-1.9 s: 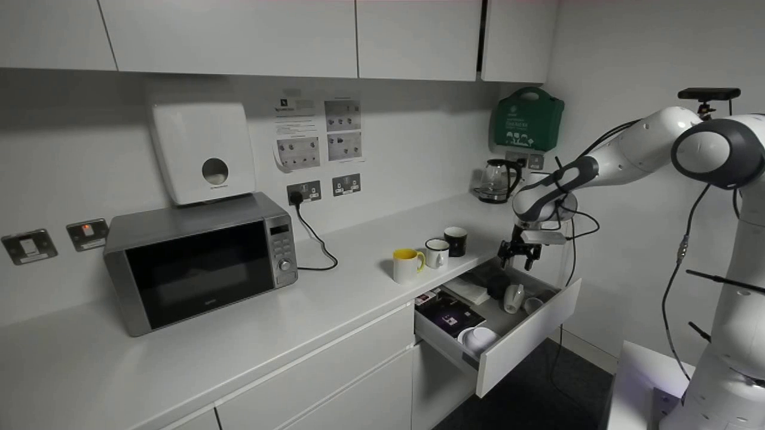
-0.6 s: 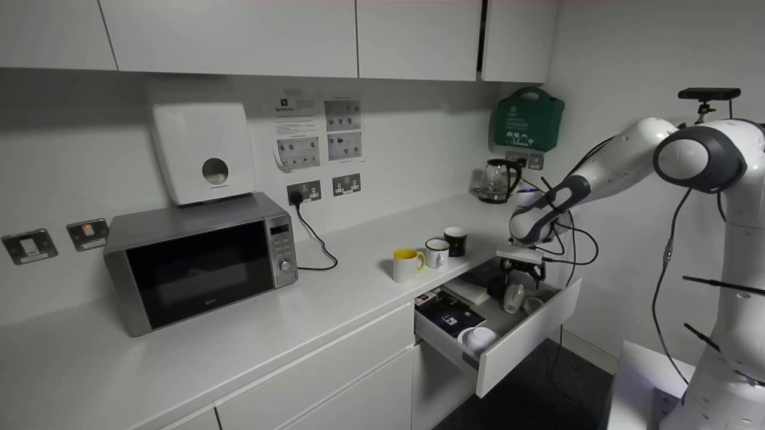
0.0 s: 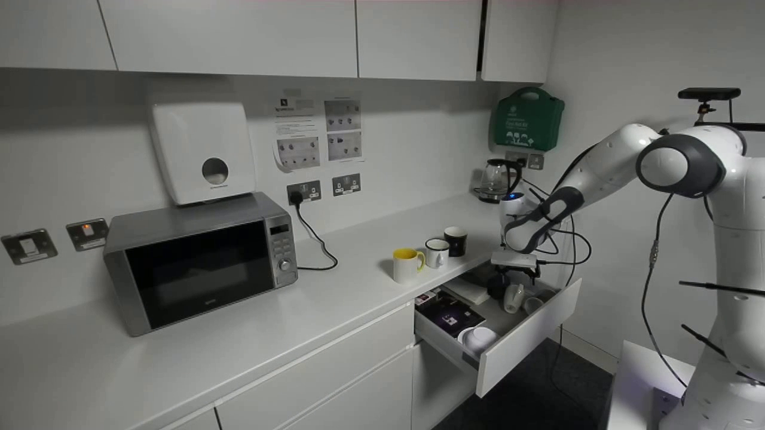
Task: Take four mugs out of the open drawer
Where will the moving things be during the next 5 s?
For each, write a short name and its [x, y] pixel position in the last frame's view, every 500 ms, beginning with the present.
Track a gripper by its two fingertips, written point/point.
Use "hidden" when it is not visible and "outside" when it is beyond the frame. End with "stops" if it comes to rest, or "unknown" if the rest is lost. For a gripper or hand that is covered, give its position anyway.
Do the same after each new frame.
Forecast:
translucent plastic cup: [514, 297] [514, 297] [514, 297] [514, 297] [514, 297] [514, 297] [515, 297] [515, 297] [518, 295] [521, 286] [524, 274]
gripper: [531, 285]/[505, 282] [527, 289]/[502, 285] [531, 290]/[507, 287] [531, 286]/[507, 284] [529, 289]/[506, 288] [527, 291]/[508, 290] [517, 288]/[511, 287] [517, 288]/[512, 287] [519, 285]/[514, 285] [524, 278]/[519, 278] [526, 264]/[521, 264]

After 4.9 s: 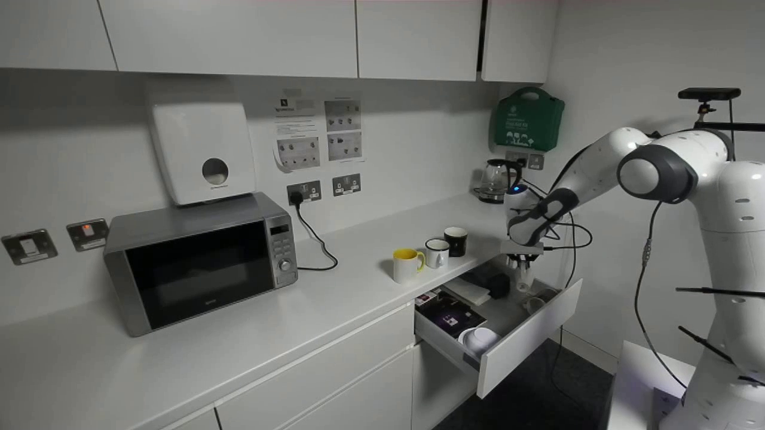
translucent plastic cup: [524, 277] [523, 256] [516, 240] [512, 234] [512, 233] [509, 232] stops
gripper: [526, 267]/[521, 267] [526, 245]/[521, 245] [518, 229]/[513, 228] [512, 227]/[507, 227] [517, 228]/[512, 229] stops

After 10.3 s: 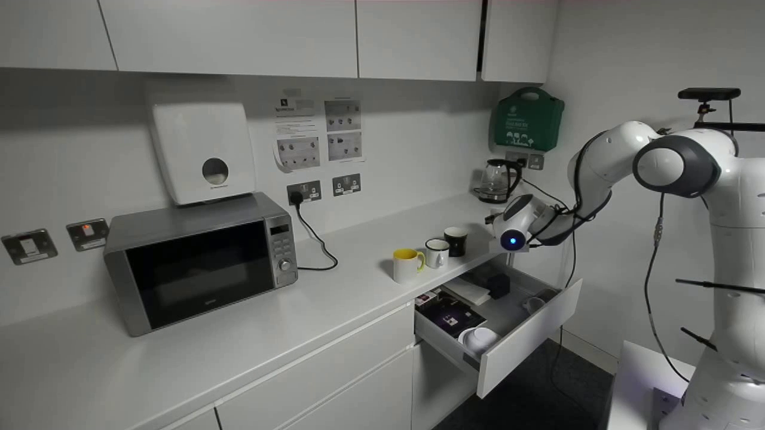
gripper: [501, 215]/[496, 215] [494, 218]/[489, 218] [489, 219]/[485, 219] [486, 216]/[482, 216] [487, 219]/[483, 219] [487, 221]/[483, 221] [486, 222]/[481, 222] [485, 223]/[481, 223] [483, 224]/[479, 224] [486, 224]/[475, 224] [492, 224]/[472, 225]

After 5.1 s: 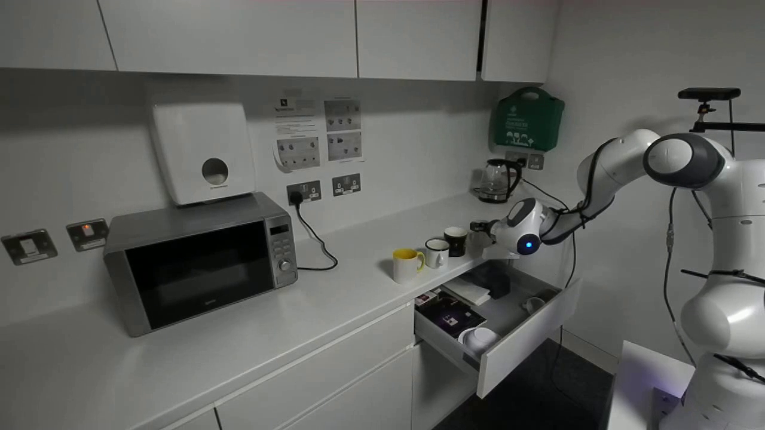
gripper: [492, 224]/[472, 225] [492, 224]/[472, 224] [495, 225]/[475, 225] [503, 226]/[483, 225] [497, 231]/[478, 228] [494, 233]/[475, 229] [500, 231]/[481, 226] [506, 226]/[487, 221] [518, 223]/[499, 217] [533, 222]/[514, 218] [544, 223]/[524, 222]

